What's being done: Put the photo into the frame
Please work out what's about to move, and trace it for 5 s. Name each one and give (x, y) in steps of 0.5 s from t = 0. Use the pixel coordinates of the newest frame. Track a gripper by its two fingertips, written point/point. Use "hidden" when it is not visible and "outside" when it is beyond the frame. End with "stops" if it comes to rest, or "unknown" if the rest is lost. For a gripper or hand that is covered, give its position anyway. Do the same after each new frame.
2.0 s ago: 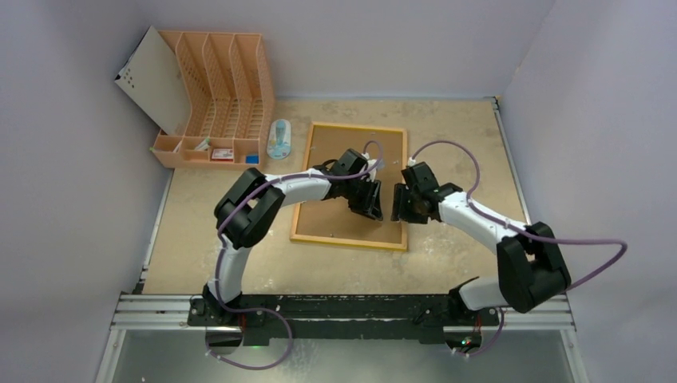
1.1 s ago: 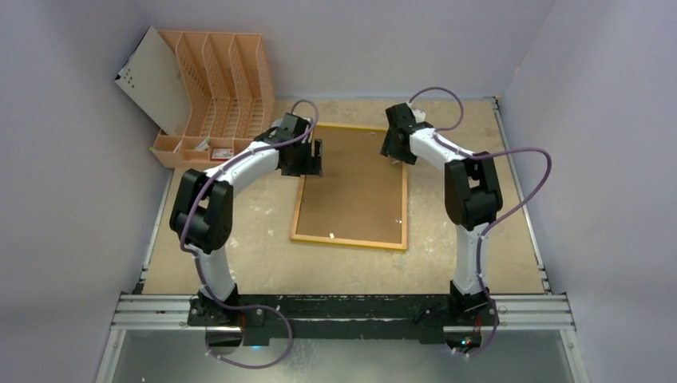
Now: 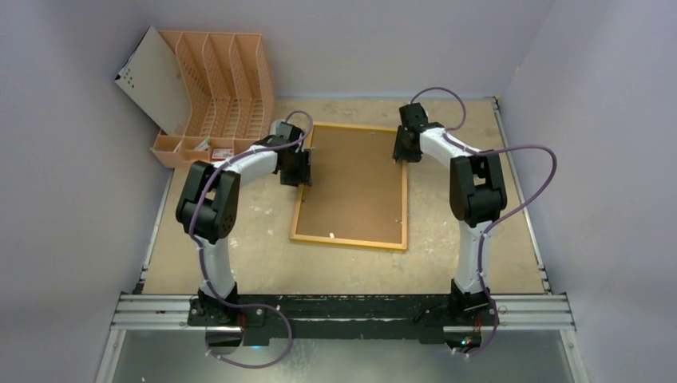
robot's right gripper: (398, 159)/(407, 160) (395, 161)/(405, 162) (400, 162)/(405, 162) (395, 155)/(413, 158) (374, 124)/(384, 128) (363, 135)/(371, 139) (364, 133)/(371, 137) (366, 129)/(372, 133) (364, 128)/(369, 130) (365, 119)/(376, 125) (368, 124)/(375, 127)

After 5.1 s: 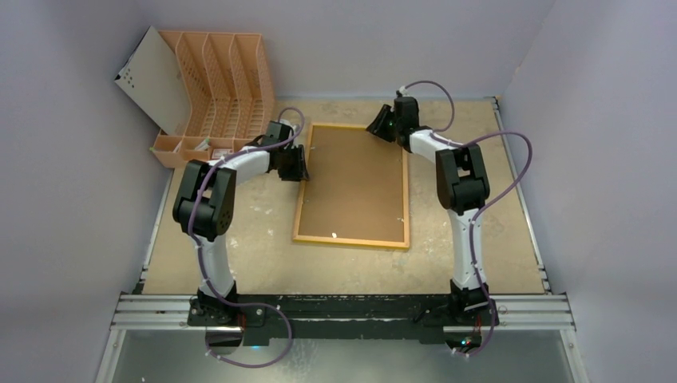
yellow picture frame with photo: (355, 182) (361, 185) (363, 189) (364, 189) (364, 189) (363, 189) (359, 184) (354, 179) (350, 175) (347, 174) (331, 162)
robot's left gripper: (302, 179)/(309, 178) (307, 185)/(312, 184) (289, 188)/(302, 184) (263, 205)/(279, 197) (263, 215)/(278, 206) (266, 219)/(281, 210) (271, 218)/(285, 209) (294, 205)/(305, 195) (313, 198)/(314, 192) (306, 197)/(310, 193) (286, 166)/(292, 163)
robot's right gripper: (368, 129)/(374, 132) (363, 132)/(368, 135) (317, 167)/(331, 167) (293, 189)/(306, 186) (298, 184)/(312, 181) (303, 196)/(316, 193) (313, 193)/(315, 192) (308, 177)/(309, 177) (302, 170)/(303, 170) (294, 142)/(310, 143) (309, 114)/(329, 119)

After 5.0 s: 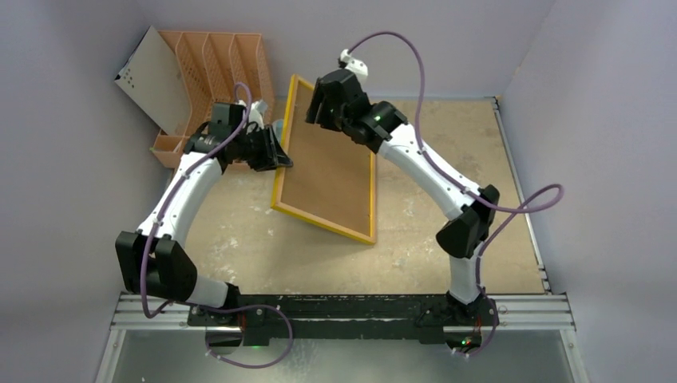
yellow picture frame with photo: (330, 161) (320, 152) (328, 157) (334, 161) (341, 162) (365, 162) (386, 173) (374, 190) (363, 194) (359, 207) (362, 209)
robot's left gripper: (284, 165)/(291, 163) (285, 141)/(293, 141) (299, 143)/(307, 144) (303, 144)/(311, 146) (310, 146)/(328, 154) (331, 141)/(342, 154) (316, 150)/(333, 154) (308, 167)/(326, 166) (285, 190)/(306, 186) (298, 189)/(317, 184) (322, 169)/(337, 165)
robot's right gripper: (310, 112)/(330, 117) (305, 102)/(325, 109) (310, 104)/(335, 113) (314, 103)/(340, 111) (330, 106)/(347, 111) (362, 113)/(374, 118) (400, 137)/(414, 142) (409, 167)/(420, 171) (396, 173)/(406, 178) (395, 192)/(403, 199) (395, 198)/(406, 210)

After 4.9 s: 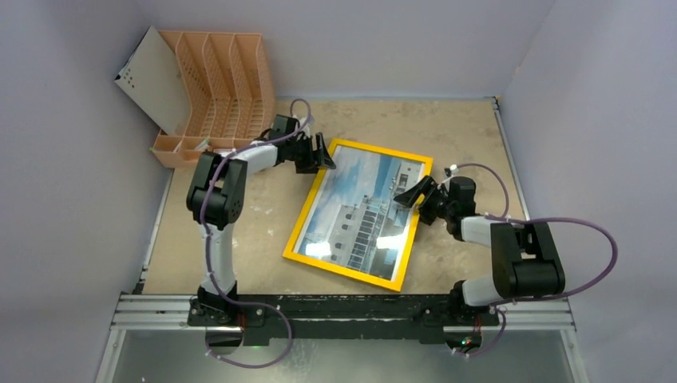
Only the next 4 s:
yellow picture frame with photo: (362, 211) (367, 197) stops
robot's left gripper: (320, 171)/(336, 166) (345, 150)/(359, 148) (325, 140)/(344, 137) (303, 144)/(325, 141) (278, 214)/(300, 206) (291, 218)/(311, 208) (296, 187)/(316, 180) (286, 172)/(309, 166) (248, 147)/(278, 141)
robot's right gripper: (394, 198)/(406, 209) (396, 201)/(409, 215) (400, 209)/(418, 226) (422, 152)/(442, 168) (420, 135)/(443, 144) (410, 156)/(432, 163) (420, 179)/(441, 188) (429, 167)/(450, 181) (481, 142)/(505, 160)

